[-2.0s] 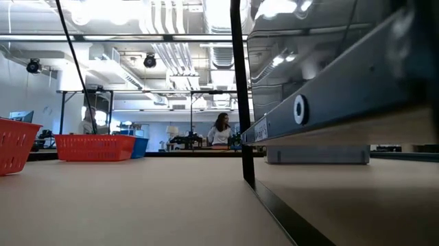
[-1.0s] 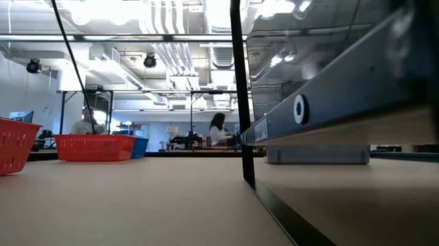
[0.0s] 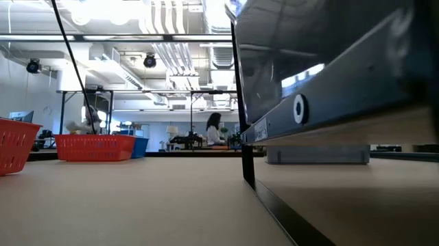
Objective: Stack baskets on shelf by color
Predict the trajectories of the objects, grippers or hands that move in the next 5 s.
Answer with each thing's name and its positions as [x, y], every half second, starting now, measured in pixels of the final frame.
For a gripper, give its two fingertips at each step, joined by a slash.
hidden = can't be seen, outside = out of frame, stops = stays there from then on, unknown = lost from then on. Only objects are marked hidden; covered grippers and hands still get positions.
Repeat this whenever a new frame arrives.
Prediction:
clear plastic bin with dark trim: [310, 55] [310, 55] [312, 55] [309, 55] [305, 56] [306, 56] [318, 53] [328, 51] [325, 52] stops

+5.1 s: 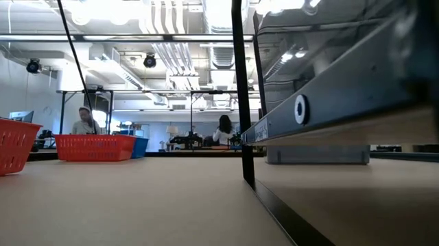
red plastic basket: [10, 146] [10, 146] [25, 140] [65, 124] [135, 73] hidden hidden hidden hidden hidden hidden
robot's left gripper: outside [6, 82]/[7, 75] outside [2, 164]/[5, 164] [151, 40]/[151, 40] outside outside outside outside outside outside

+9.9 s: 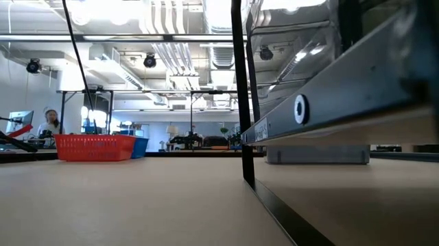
robot's left gripper: outside outside outside outside outside outside outside outside outside outside [105, 2]/[105, 2]

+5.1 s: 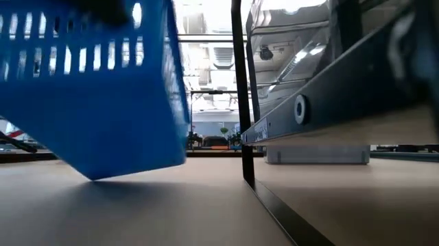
blue plastic basket: [93, 82] [141, 121] [228, 133] [226, 147] [225, 148] [227, 141] [229, 131] [232, 122] hidden hidden hidden
clear plastic bin with dark trim: [310, 53] [310, 53] [310, 53] [310, 53] [310, 53] [310, 53] [310, 53] [310, 53] [326, 49] [342, 45] [351, 42]
robot's left gripper: [116, 27]/[116, 27] [173, 109]/[173, 109] [240, 116]/[240, 116] [231, 103]/[232, 99] [167, 65]/[171, 61] [147, 83]/[150, 79] [148, 86]/[152, 82] [145, 99]/[149, 95] [152, 94]/[153, 85] [164, 103]/[166, 93] [167, 106]/[170, 97]
robot's right gripper: outside outside outside [269, 68]/[269, 68] [229, 106]/[230, 107] [219, 141]/[222, 139] [217, 142]/[221, 140] [219, 126]/[219, 126] outside outside outside

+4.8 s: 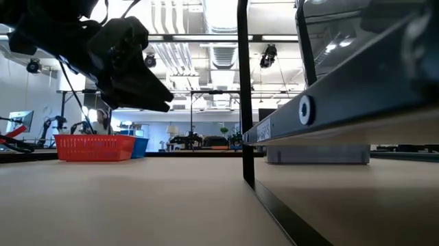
clear plastic bin with dark trim: [351, 42] [351, 42] [351, 42] [351, 42] [351, 42] [351, 42] [344, 44] [338, 46] [333, 48] stops
robot's left gripper: [167, 107]/[170, 98] [167, 105]/[171, 96] [168, 104]/[171, 94] [168, 105]/[171, 95] [170, 96]/[173, 84] [167, 92]/[167, 79] [165, 93]/[166, 80] [167, 96]/[167, 83] [170, 113]/[171, 103] [171, 112]/[172, 102] [171, 61]/[177, 47]

